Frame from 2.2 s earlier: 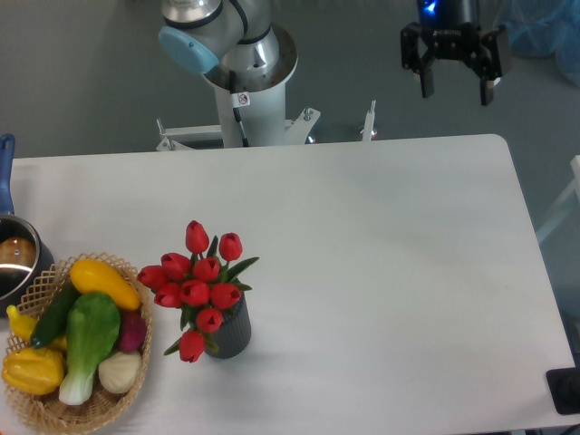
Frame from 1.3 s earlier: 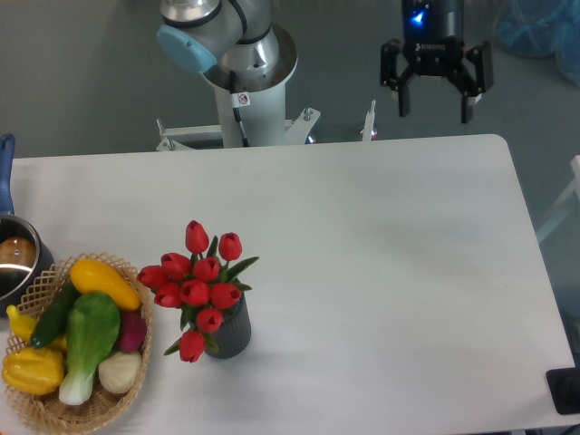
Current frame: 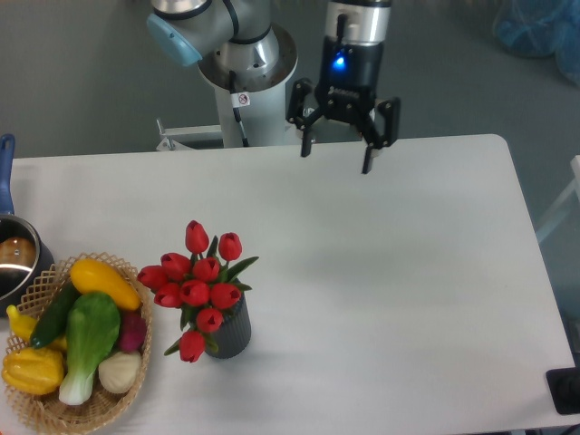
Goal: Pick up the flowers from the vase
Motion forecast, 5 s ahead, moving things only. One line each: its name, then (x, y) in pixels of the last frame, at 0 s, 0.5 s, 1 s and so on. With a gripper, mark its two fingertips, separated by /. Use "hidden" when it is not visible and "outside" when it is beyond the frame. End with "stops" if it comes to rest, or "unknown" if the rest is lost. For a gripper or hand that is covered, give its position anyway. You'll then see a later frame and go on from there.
gripper: (364, 170)/(308, 156) (331, 189)/(282, 168) (312, 207)/(265, 183) (283, 233)/(237, 202) (276, 246)/(230, 211) (278, 259)/(233, 224) (283, 270)/(237, 234) (283, 281)/(239, 243) (269, 285)/(228, 246) (254, 287)/(215, 247) (243, 294)/(206, 253)

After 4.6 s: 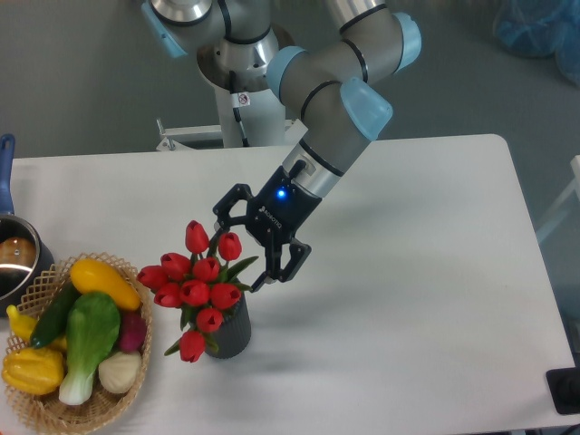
red tulip bouquet: (198, 288) (198, 288) (198, 288) (198, 288) (198, 289) (194, 288) (189, 286) (187, 286) (188, 286) (184, 274) (177, 261)
gripper: (252, 287)/(214, 247) (241, 296)/(204, 254) (233, 299)/(198, 257) (226, 302)/(191, 259) (227, 307)/(192, 263) (223, 308)/(192, 268) (216, 304)/(192, 275) (213, 303)/(193, 277) (215, 302)/(195, 278) (214, 290)/(191, 265) (209, 279)/(184, 253)

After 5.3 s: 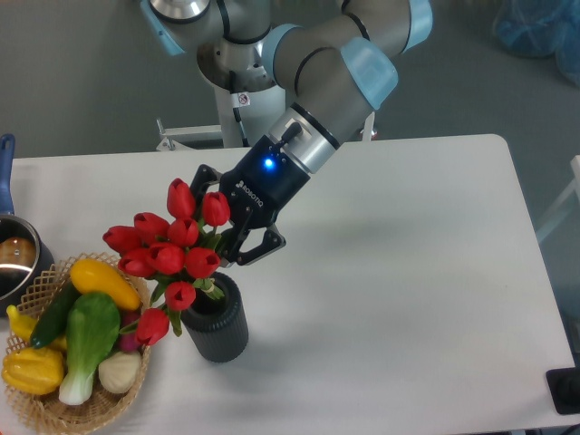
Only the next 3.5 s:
red tulip bouquet: (172, 255) (166, 247) (161, 232) (152, 218) (169, 211) (212, 210) (277, 209) (348, 207)
gripper: (204, 275)/(179, 248) (198, 268)/(171, 240) (193, 257)/(167, 227) (185, 244)/(158, 213) (178, 236)/(151, 206) (229, 236)/(199, 207) (319, 230)/(286, 205) (363, 224)/(328, 202)

